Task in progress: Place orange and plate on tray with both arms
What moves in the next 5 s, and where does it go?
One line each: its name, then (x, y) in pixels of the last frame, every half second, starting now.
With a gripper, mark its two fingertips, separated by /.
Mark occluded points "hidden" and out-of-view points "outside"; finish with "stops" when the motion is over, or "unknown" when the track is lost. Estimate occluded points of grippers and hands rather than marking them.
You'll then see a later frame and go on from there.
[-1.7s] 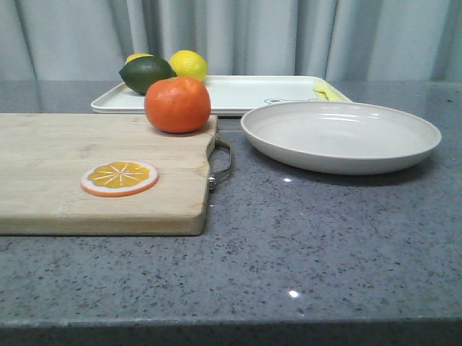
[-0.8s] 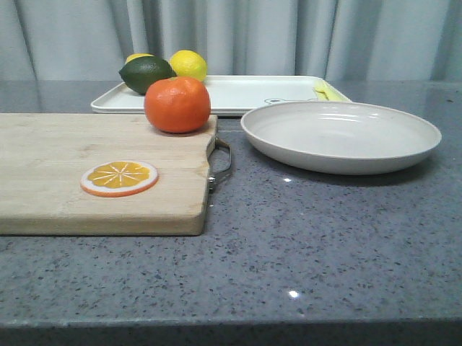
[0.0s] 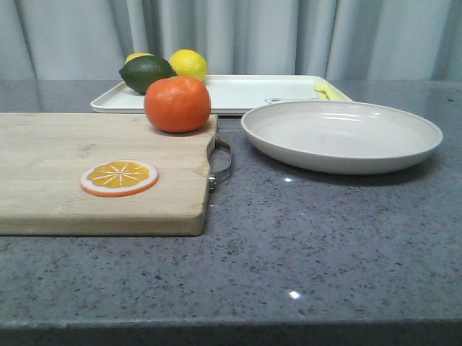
whole orange: (178, 105) (178, 105) (178, 105) (178, 105) (178, 105) (178, 105) (178, 105) (176, 105) (199, 76) (269, 79) (330, 105)
robot's left gripper: outside outside outside outside outside (159, 35)/(196, 34) (178, 75)/(214, 74) (184, 89)/(211, 89) (194, 79)/(219, 77) (288, 41)/(320, 37) (342, 90)/(377, 92)

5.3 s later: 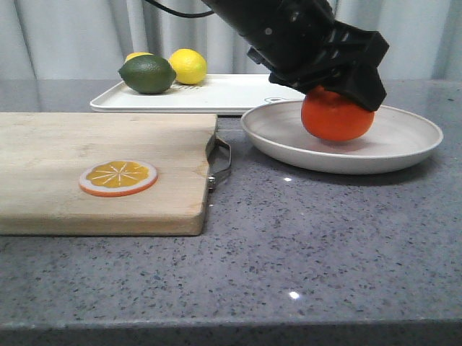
whole orange: (338, 112) (341, 118) (341, 118) (341, 118) (341, 118) (341, 118) (341, 118) (341, 118) (339, 118) (330, 92) (312, 26)
round white plate: (341, 137) (341, 137) (341, 137) (341, 137) (341, 137) (341, 137) (341, 137) (341, 137) (340, 138) (330, 111) (311, 41)
robot's left gripper: (343, 93)/(378, 95) (336, 84)/(390, 86) outside outside outside outside stops
robot's right gripper: outside outside outside outside outside outside (436, 56)/outside (426, 89)/outside (436, 96)/(460, 105) (439, 98)/(444, 100) (420, 33)/(423, 35)

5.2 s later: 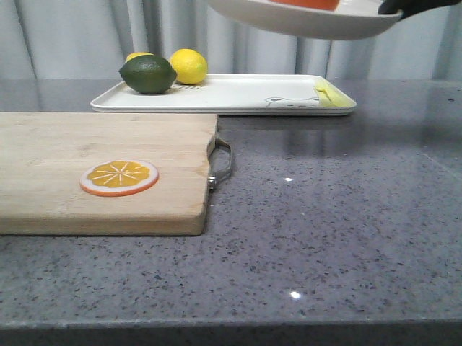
whole orange: (305, 0) (263, 4) (255, 47) (255, 68) (256, 72) (258, 75) (257, 76) stops
round white plate: (303, 13) (253, 19) (247, 59) (248, 79) (250, 83) (251, 86) stops
robot's right gripper: outside outside (312, 28)/(314, 29) (311, 46)/(314, 47) (313, 46)/(316, 47) (315, 48)/(317, 49) (311, 46)/(321, 51) outside outside outside outside

